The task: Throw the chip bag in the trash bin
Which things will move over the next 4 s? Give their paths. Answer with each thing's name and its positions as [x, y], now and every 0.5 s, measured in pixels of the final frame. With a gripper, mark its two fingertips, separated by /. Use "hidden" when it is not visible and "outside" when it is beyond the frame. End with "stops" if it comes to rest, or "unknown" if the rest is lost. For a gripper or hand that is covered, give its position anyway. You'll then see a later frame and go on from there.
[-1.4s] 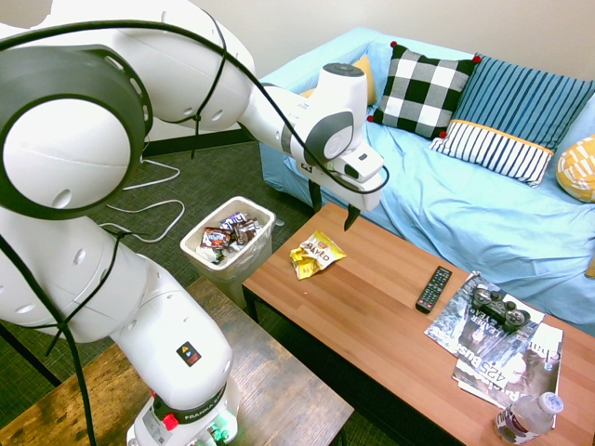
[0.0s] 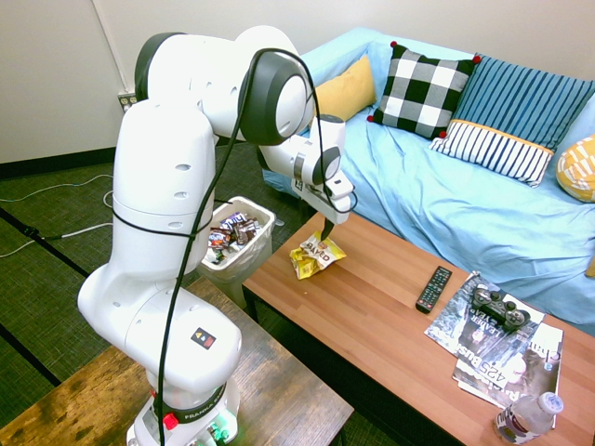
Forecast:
yellow chip bag: [317, 255] [317, 255] [317, 255] [318, 255] [319, 256] [301, 238] [269, 214] [238, 207] [236, 224]
gripper: [323, 236]/[305, 221] [326, 248]/[311, 234] [329, 250]/[315, 235] [328, 248]/[316, 236] [323, 244]/[318, 239] [309, 231]/[309, 231] [263, 198]/[263, 198] [230, 192]/[230, 192] [224, 192]/[224, 192]

